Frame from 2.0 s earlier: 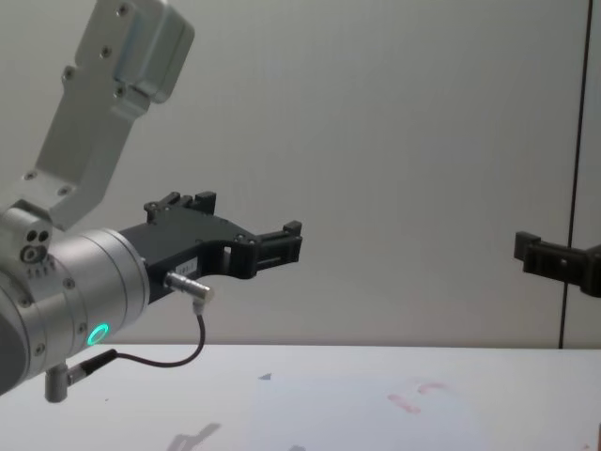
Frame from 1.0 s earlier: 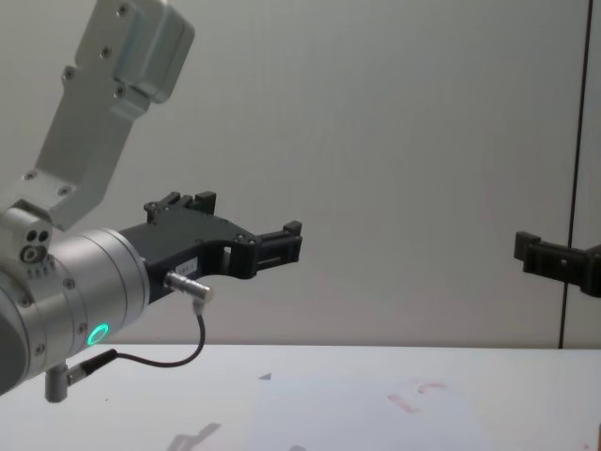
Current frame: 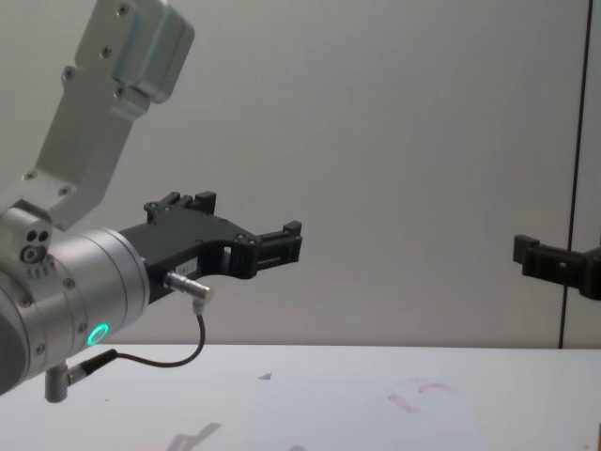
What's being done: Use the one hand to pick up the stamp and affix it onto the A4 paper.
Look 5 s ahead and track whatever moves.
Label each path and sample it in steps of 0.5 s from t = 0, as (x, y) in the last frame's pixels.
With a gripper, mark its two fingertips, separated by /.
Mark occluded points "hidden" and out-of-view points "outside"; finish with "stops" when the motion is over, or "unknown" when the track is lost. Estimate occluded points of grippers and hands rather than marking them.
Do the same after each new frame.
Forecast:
wooden block stamp: (599, 439) (599, 439) (599, 439) (599, 439) (599, 439) (599, 439) (599, 439) (599, 439) (599, 439) (599, 417) (585, 400)
right gripper: (520, 248)/(599, 226) (531, 295)/(599, 272) (590, 345)/(599, 322) (591, 400)/(599, 378) outside outside outside outside outside outside outside

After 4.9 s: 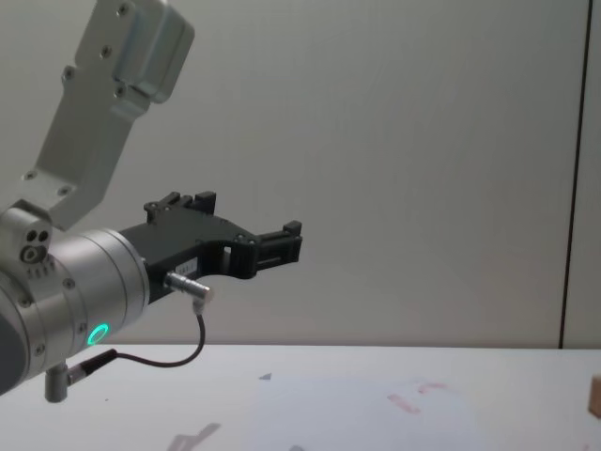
wooden block stamp: (599, 399) (530, 402) (461, 404) (410, 447) (401, 449) (410, 449) (391, 375) (372, 285) (389, 218) (459, 220) (536, 247)
white A4 paper with red marks: (364, 418) (364, 418) (364, 418) (364, 418) (362, 424) (379, 423) (377, 413) stops
right gripper: outside outside (424, 413)/(453, 400) (403, 449)/(433, 449) (397, 449)/(427, 449) (408, 449)/(438, 449) (383, 382)/(412, 375) (360, 298)/(388, 287) (376, 234)/(404, 224) (446, 235)/(474, 225) (523, 263)/(551, 253)

